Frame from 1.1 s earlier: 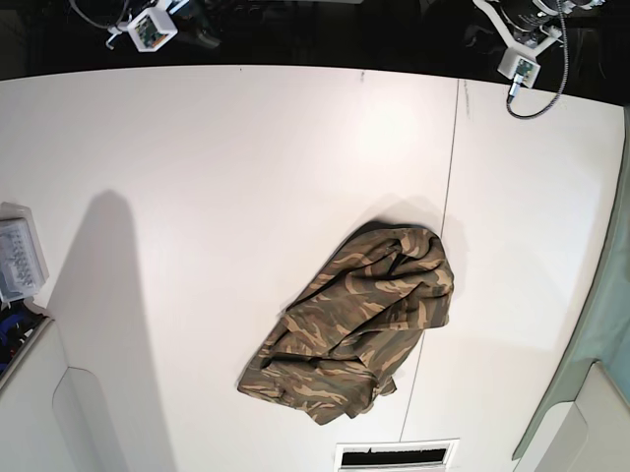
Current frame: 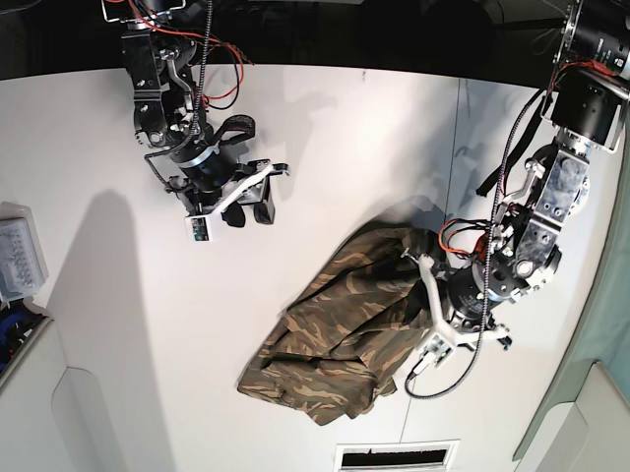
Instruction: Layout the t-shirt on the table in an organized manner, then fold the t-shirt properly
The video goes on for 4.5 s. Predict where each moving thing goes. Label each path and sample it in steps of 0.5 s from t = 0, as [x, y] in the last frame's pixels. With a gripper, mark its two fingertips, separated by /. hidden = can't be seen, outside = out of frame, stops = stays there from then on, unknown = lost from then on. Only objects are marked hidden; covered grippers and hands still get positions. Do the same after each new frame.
camouflage t-shirt: [351, 325] [351, 325] [351, 325] [351, 325] [351, 325] [351, 325] [350, 325] [354, 314] [357, 303] [361, 299]
robot's left gripper: [431, 348]/[407, 328] [400, 334]/[382, 312] [409, 365]/[391, 343] [416, 329]/[416, 328] [433, 352]/[430, 348] [452, 328]/[433, 316] [423, 323]/[423, 323] [438, 315]/[438, 315] [436, 258]/[436, 257] [434, 261]/[434, 260]
robot's right gripper: [260, 239]/[236, 241] [263, 236]/[238, 239] [263, 234]/[239, 237] [263, 234]/[239, 237] [263, 234]/[239, 236] [263, 234]/[239, 236] [284, 238]/[261, 241] [295, 293]/[270, 294] [319, 302]/[286, 303] [339, 303]/[339, 303]

